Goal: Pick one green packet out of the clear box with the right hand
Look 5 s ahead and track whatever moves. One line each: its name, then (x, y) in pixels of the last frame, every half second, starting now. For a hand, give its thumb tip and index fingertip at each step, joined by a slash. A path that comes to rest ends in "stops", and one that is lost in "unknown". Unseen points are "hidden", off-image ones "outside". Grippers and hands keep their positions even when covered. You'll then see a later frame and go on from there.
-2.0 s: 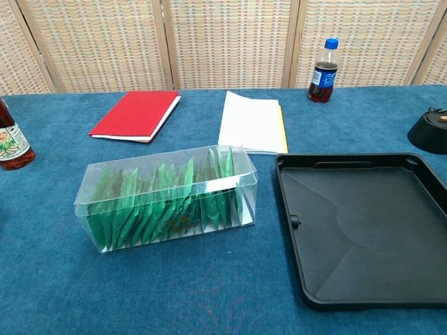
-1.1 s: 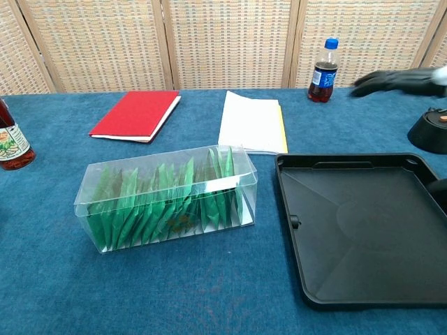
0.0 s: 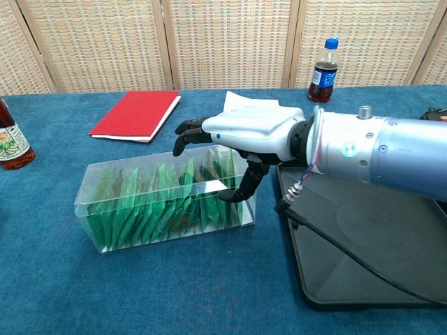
clear box lid: (166, 175) (159, 160) (155, 130) (164, 137) stops
white and black robot hand: (219, 195)/(175, 154) (199, 166)/(175, 150) (170, 114)/(149, 97) (172, 111)/(150, 76) (181, 121)/(150, 86) (215, 165)/(174, 138) (196, 184)/(161, 161) (187, 192)/(156, 170) (183, 194)/(152, 172) (190, 189)/(159, 168) (194, 194)/(164, 174)

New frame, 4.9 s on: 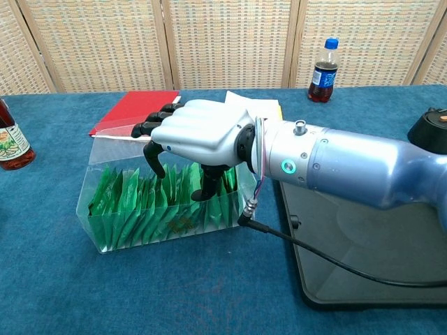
green tea packet: (177, 200) (177, 200) (177, 200) (175, 198) (171, 198) (170, 198) (168, 197) (163, 196) (165, 197) (166, 198) (170, 192)
white and black robot hand: (193, 196)/(163, 177) (200, 186)/(170, 165) (206, 188)/(175, 168) (194, 193)/(165, 175) (182, 191)/(158, 173) (179, 185)/(165, 172) (170, 182)/(159, 170) (159, 180)/(148, 168) (164, 186)/(155, 176) (163, 184)/(159, 179) (166, 177)/(161, 174)

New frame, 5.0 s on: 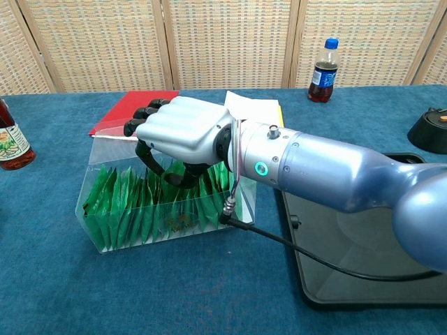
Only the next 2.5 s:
green tea packet: (170, 192) (172, 186) (208, 139) (276, 103) (374, 131) (386, 189)
white and black robot hand: (166, 177)/(161, 174) (165, 171)/(161, 167) (201, 119)/(196, 114) (273, 81)/(269, 77) (381, 110)/(376, 107) outside

